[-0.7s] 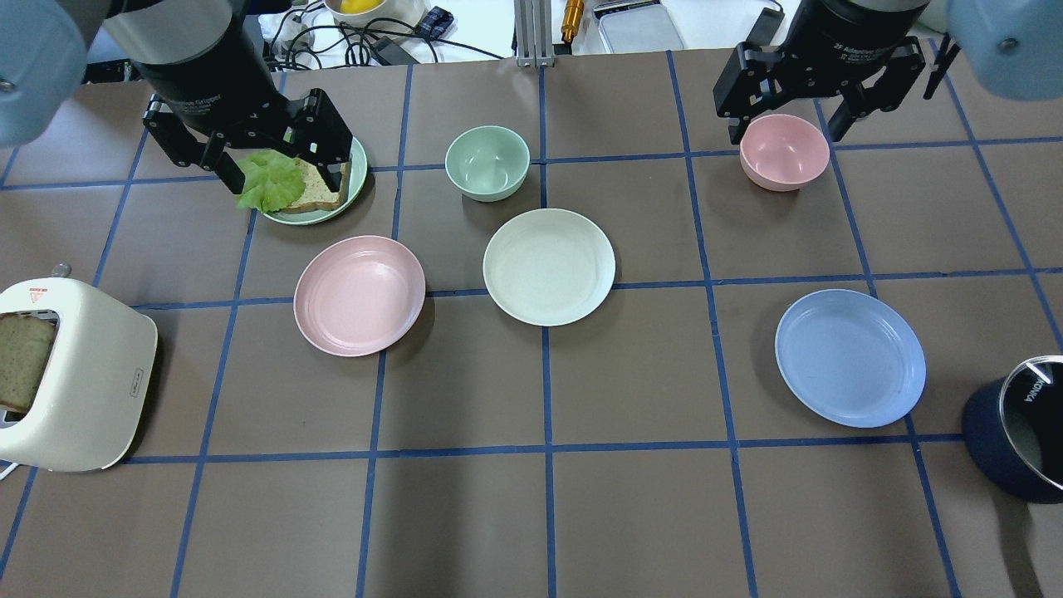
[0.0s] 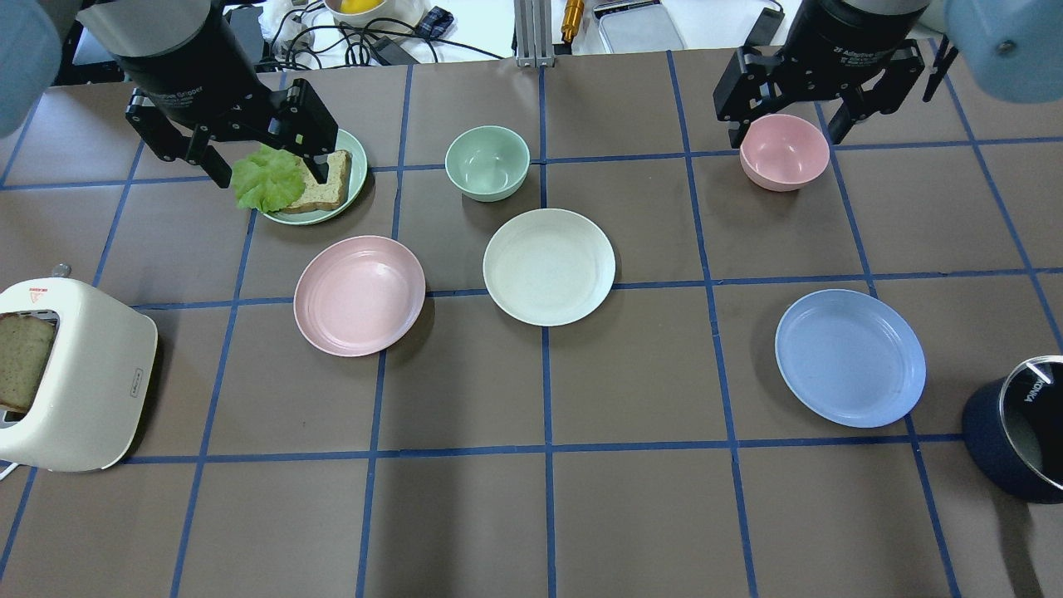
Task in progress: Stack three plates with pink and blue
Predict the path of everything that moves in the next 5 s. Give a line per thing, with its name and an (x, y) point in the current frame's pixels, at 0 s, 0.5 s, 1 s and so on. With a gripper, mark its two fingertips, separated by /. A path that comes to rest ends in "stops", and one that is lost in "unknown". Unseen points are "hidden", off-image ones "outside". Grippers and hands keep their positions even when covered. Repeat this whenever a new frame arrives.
pink plate: (359, 296) (359, 296) (359, 296) (359, 296) (359, 296) (359, 296) (359, 296) (360, 296) (375, 274) (440, 255) (529, 241)
blue plate: (850, 357) (850, 357) (850, 357) (850, 357) (850, 357) (850, 357) (850, 357) (850, 357) (856, 344) (872, 309) (891, 265)
robot's left gripper: (232, 181)/(321, 177) (227, 185)/(318, 180) (235, 189)/(323, 185) (252, 198)/(336, 194) (279, 223)/(356, 220) (338, 248)/(402, 249) (381, 284)/(437, 285) (412, 295)/(434, 294) (427, 273)/(432, 273) (487, 224)/(490, 224) (591, 219)/(594, 219)
robot's right gripper: (736, 141)/(827, 138) (778, 157)/(867, 154) (883, 230)/(962, 232) (925, 301)/(993, 303) (906, 324)/(966, 323) (898, 338)/(958, 344) (890, 346)/(949, 352) (898, 356)/(921, 359) (917, 344)/(922, 345) (942, 312)/(946, 312) (965, 261)/(968, 261)

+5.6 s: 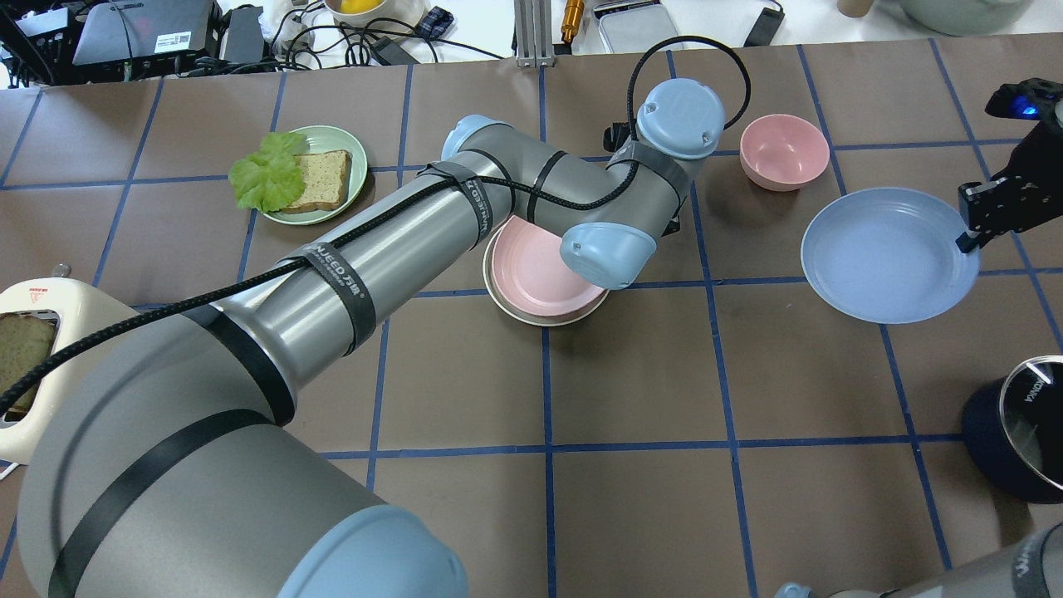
blue plate: (890, 254) (881, 258) (856, 249) (782, 250) (669, 255) (574, 251) (548, 257) (543, 265) stops
robot's left gripper: (614, 243)/(617, 243) (604, 263)/(607, 263) (592, 253)/(618, 253) (508, 208)/(573, 210) (379, 203)/(457, 207) (334, 197)/(419, 200) (306, 202)/(391, 202) (303, 204)/(389, 201) (295, 202)/(380, 198) stops
robot's right gripper: (963, 248)/(966, 249) (955, 253)/(959, 254) (927, 245)/(930, 246) (859, 257)/(862, 258) (725, 259)/(728, 259) (630, 261)/(633, 262) (609, 268)/(612, 269) (601, 274)/(604, 275) (597, 268)/(618, 275) (615, 205)/(660, 215) (699, 147)/(776, 141)

